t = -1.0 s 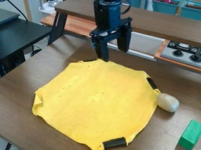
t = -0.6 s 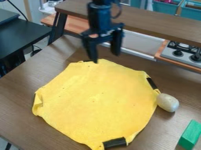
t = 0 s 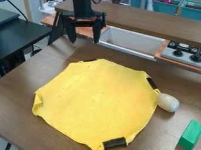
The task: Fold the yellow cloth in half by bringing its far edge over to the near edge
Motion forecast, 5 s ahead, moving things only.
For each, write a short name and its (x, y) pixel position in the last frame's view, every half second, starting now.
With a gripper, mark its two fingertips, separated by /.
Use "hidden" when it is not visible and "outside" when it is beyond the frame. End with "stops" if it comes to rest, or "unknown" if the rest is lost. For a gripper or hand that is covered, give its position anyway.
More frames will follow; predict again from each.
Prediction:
black robot gripper: (73, 43)/(96, 43) (76, 43)/(94, 47) (77, 44)/(90, 52) (76, 43)/(88, 51) (76, 45)/(87, 53) (76, 49)/(88, 58) (77, 54)/(88, 63) (79, 58)/(89, 67) (85, 62)/(90, 67) (88, 63)/(90, 65) (93, 62)/(96, 63)

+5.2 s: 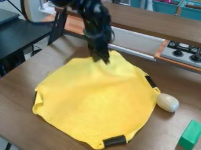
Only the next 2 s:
yellow cloth: (97, 98) (99, 108) (99, 113) (99, 115) (99, 116)
black robot gripper: (95, 61)/(98, 62) (99, 92)/(101, 94) (101, 118)/(104, 121) (104, 131)/(107, 135) (105, 136)/(109, 141)

